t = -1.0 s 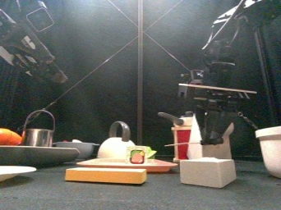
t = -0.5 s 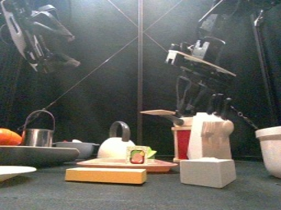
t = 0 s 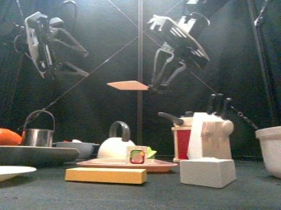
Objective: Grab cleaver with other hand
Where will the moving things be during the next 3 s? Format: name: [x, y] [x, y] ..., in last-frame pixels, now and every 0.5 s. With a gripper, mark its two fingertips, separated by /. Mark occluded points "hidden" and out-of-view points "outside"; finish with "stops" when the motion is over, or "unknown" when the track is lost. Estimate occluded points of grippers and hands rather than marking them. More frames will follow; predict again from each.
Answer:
toy cleaver with black handle: [135, 86] [122, 68] [117, 71] [117, 71] [117, 71] [115, 71] [113, 74]
left gripper: [87, 54]/[88, 75] [93, 57]/[89, 80] [97, 55]/[93, 74] [98, 56]/[95, 68] [97, 59]/[95, 63] [96, 61]/[94, 63] [94, 61]/[93, 64]
right gripper: [153, 89]/[161, 89] [140, 74]/[146, 75] [136, 77]/[142, 78] [135, 78]/[141, 79] [134, 78]/[140, 80] [134, 79]/[141, 81] [133, 80]/[148, 86]

